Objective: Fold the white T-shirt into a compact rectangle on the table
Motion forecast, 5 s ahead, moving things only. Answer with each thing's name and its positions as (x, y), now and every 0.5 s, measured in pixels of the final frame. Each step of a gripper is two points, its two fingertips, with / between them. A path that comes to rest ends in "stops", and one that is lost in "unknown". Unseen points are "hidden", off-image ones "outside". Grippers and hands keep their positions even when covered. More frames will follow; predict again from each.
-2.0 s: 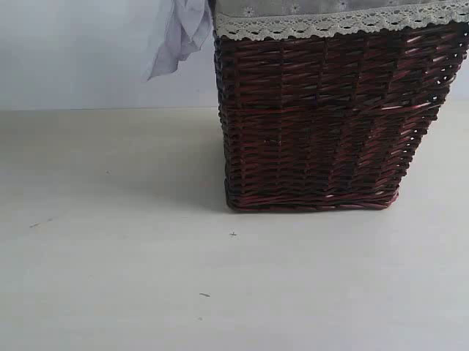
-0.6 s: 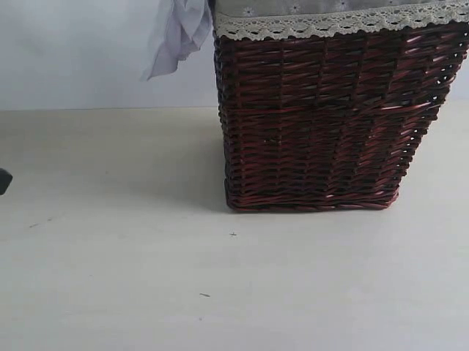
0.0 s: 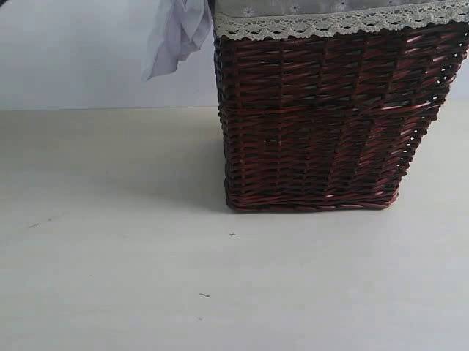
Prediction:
white T-shirt: (182, 29) (182, 29) (191, 33) (179, 20) (167, 7) (172, 5) (177, 4) hidden hidden hidden hidden
dark red wicker basket: (331, 99) (331, 99) (332, 97) (332, 97) (332, 96) (332, 95) (332, 94) (331, 99) (315, 104) (299, 108) (282, 113)
robot's left gripper: outside outside outside/(206, 37) outside outside outside outside outside outside stops

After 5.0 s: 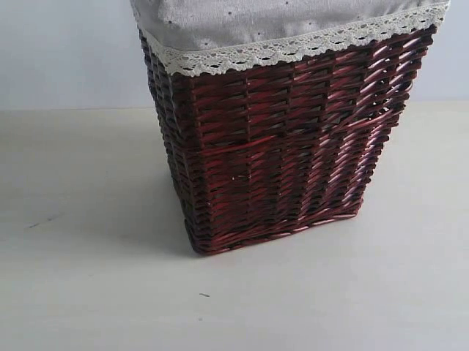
white T-shirt: hidden hidden hidden (127, 168) (169, 187) (207, 193) (218, 170) (185, 176) (196, 182) (170, 175) (130, 166)
dark red wicker basket: (282, 113) (282, 113) (282, 113) (282, 113) (282, 113) (282, 103) (269, 92) stops
robot's left gripper: outside outside outside outside (175, 9)/(176, 11) (226, 20)/(228, 22) outside outside stops

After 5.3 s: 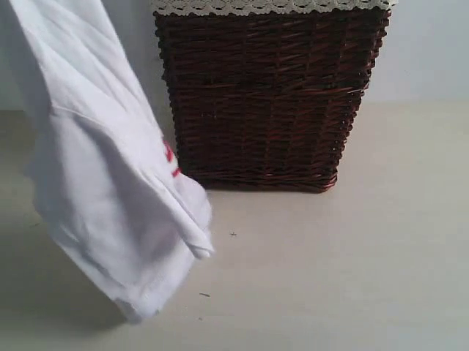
white T-shirt: (106, 161) (18, 169) (45, 195) (77, 205) (125, 215) (174, 226) (215, 233) (226, 226) (181, 217) (99, 168) (60, 196)
robot's left gripper: outside outside outside outside (99, 28)/(98, 28) (223, 54)/(226, 55) (328, 45)/(331, 48) (326, 38)/(329, 40) outside outside outside

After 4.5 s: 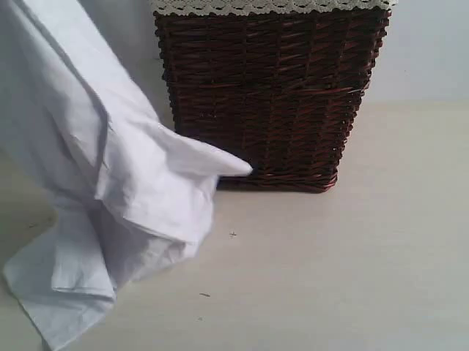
white T-shirt: (99, 168) (60, 196) (26, 214) (11, 199) (32, 183) (63, 168) (106, 171) (161, 188) (188, 231) (133, 231) (55, 221)
robot's left gripper: outside outside outside outside outside outside (126, 15)/(129, 15) (132, 7)/outside (170, 51)/(173, 54) (2, 4)/(7, 5) outside

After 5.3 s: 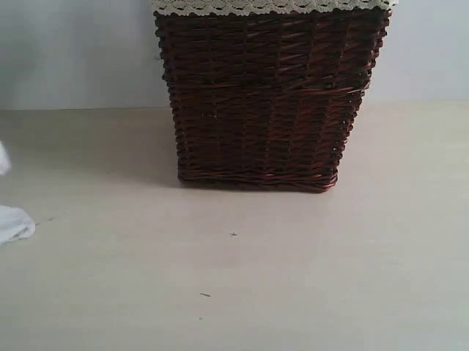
white T-shirt: (7, 216) (101, 226) (150, 278) stops
robot's left gripper: outside (128, 63)/(168, 68) outside/(159, 7) outside outside outside outside stops
robot's right gripper: outside outside outside outside outside outside outside outside outside (438, 235)/(438, 235) (295, 215)/(295, 214)

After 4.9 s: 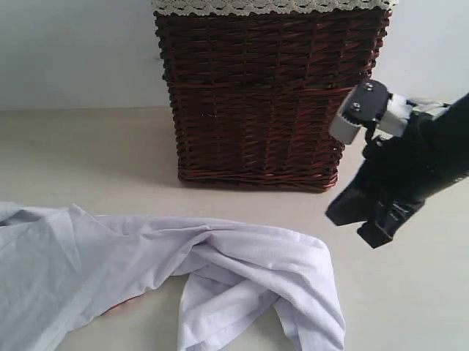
white T-shirt: (150, 278) (150, 278) (151, 279) (146, 286) (133, 301) (128, 307) (130, 309) (165, 300) (162, 297) stops
robot's right gripper: (327, 214)/(327, 213) (244, 296)/(242, 263) (216, 341)/(208, 282) outside outside outside/(334, 342) outside (295, 237)/(296, 234) (261, 246)/(269, 226) (317, 264)/(334, 220) (332, 297)/(340, 274)

